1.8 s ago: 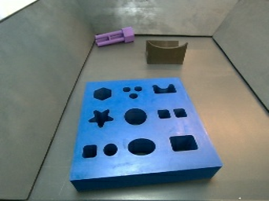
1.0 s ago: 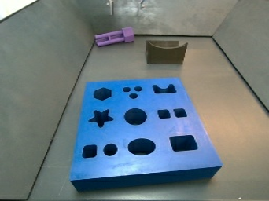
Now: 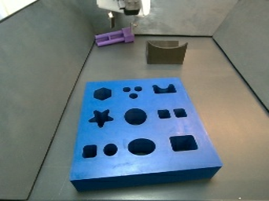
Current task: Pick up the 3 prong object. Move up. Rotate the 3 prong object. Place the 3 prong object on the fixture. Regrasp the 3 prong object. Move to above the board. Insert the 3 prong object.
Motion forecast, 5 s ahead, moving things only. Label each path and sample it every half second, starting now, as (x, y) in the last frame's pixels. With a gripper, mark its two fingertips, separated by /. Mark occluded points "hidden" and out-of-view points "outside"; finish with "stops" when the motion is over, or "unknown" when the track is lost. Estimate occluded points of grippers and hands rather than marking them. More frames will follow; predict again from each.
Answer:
purple three-prong peg: (116, 37) (116, 37) (116, 37) (116, 38) (116, 38) (116, 38) (116, 36) (117, 29) (120, 23) (120, 20) (120, 20)
gripper: (132, 33)/(114, 28) (129, 37)/(114, 32) (123, 42)/(110, 36) (123, 46)/(111, 39) (119, 44)/(114, 41) (119, 45)/(114, 42) (120, 44)/(114, 41) (119, 34)/(114, 32) (125, 31)/(118, 28) (124, 28)/(118, 25) (122, 28)/(120, 25)

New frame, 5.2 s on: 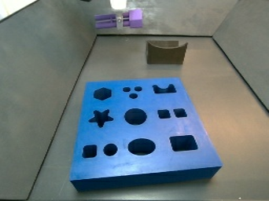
purple three-prong peg: (120, 20) (120, 20) (121, 20) (122, 21) (121, 21) (120, 26) (119, 32) (120, 42) (120, 48) stops
gripper: (121, 29)/(121, 25) (119, 29)/(122, 25) (118, 28)/(124, 25) (116, 28)/(125, 26) (116, 27)/(126, 26) (116, 27)/(126, 26) (115, 36)/(126, 35) (116, 47)/(126, 47) (111, 50)/(133, 49) (110, 38)/(133, 37) (109, 25)/(133, 24)

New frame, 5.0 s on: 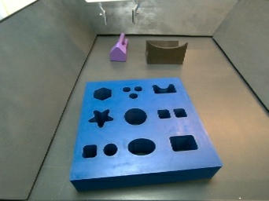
gripper: (109, 25)/(133, 24) (110, 30)/(131, 26) (112, 31)/(129, 25) (115, 32)/(126, 24) (119, 32)/(122, 24) (123, 32)/(118, 24) (127, 31)/(115, 25) (130, 30)/(112, 26) (132, 29)/(110, 27) (132, 28)/(109, 28) (132, 39)/(109, 39)

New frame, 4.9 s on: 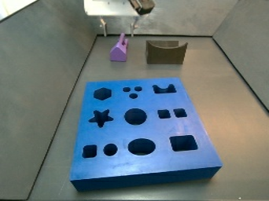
purple three-prong peg: (120, 48) (120, 48) (119, 48) (119, 37) (119, 25) (118, 13) (116, 2) (124, 0) (138, 0) (153, 0) (164, 0)
gripper: (132, 37)/(109, 37) (132, 47)/(110, 47) (126, 52)/(116, 51) (126, 42)/(116, 42) (126, 33)/(116, 33) (126, 19)/(115, 19) (126, 5)/(114, 5) outside outside outside (169, 3)/(156, 5)

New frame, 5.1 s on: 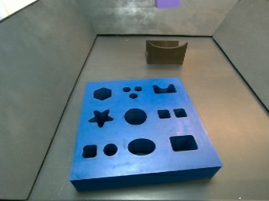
purple three-prong peg: (166, 0) (171, 0) (171, 1) (171, 10) (170, 32) (170, 38) (169, 41) stops
gripper: (171, 4)/(158, 6) (178, 6)/(165, 6) (178, 5)/(165, 6) (175, 23)/(163, 23) (174, 44)/(162, 43) (174, 47)/(163, 47) (184, 39)/(158, 38) (188, 18)/(160, 17) outside outside outside

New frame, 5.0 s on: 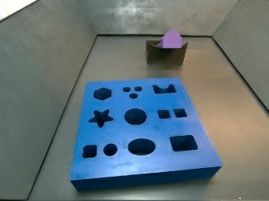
purple three-prong peg: (169, 41) (169, 41) (169, 41) (169, 41) (169, 41) (169, 41) (169, 41) hidden hidden (164, 5) hidden
gripper: outside outside outside outside outside (186, 20)/(158, 19) (183, 39)/(156, 39) (176, 50)/(161, 50) (171, 35)/(160, 34) (169, 14)/(157, 13) outside

